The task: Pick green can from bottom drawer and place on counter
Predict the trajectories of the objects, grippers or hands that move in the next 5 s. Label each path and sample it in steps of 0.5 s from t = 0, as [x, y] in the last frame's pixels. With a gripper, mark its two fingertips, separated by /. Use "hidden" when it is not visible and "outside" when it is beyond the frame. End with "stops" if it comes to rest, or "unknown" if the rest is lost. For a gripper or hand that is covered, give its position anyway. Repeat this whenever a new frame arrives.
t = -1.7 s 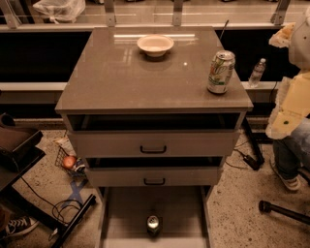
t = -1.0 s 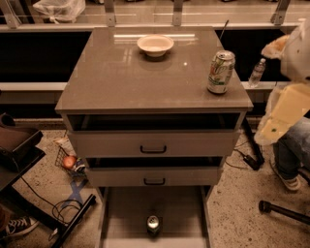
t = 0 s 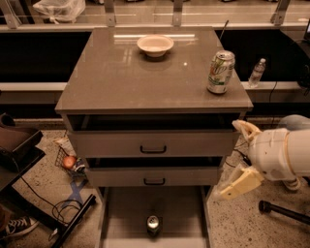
robot gripper: [233, 123]/[217, 195] [233, 118]/[213, 191] [224, 126]/[202, 194] [214, 141]/[192, 205] [211, 160]/[191, 221] [207, 166]/[189, 226] [201, 170]/[185, 229] [193, 177]/[179, 234] [187, 186]/[176, 241] [186, 187]/[174, 242] [178, 191]/[168, 243]

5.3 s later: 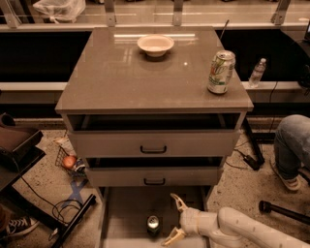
green can: [153, 226] [153, 226] [153, 226] [153, 226] [153, 225] [153, 225] [153, 225] [155, 228] [167, 230] [173, 238] [173, 237]
robot gripper: [171, 195]/[162, 245] [160, 198]/[153, 244] [153, 201]/[146, 246] [150, 205]/[145, 240] [147, 210]/[143, 234] [145, 213]/[143, 229] [145, 215]/[143, 229] [147, 218]/[145, 233] [159, 218]/[156, 235] [165, 226]/[163, 245] [166, 222]/[163, 243]

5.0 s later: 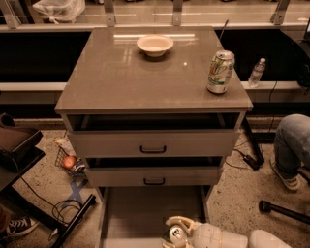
green can: [173, 237] [176, 200] [182, 172] [179, 162] [173, 143] [157, 106] [133, 76] [113, 63] [106, 61] [102, 62] [105, 74]
robot gripper: [166, 222]/[163, 243] [169, 180]/[162, 196] [175, 149]/[166, 163] [171, 139]/[162, 152] [166, 117]/[156, 132] [148, 78]/[136, 90] [124, 46]/[111, 56] [104, 35]/[90, 44] [97, 34]/[83, 43] [93, 37]/[79, 46] [95, 48]/[82, 58]

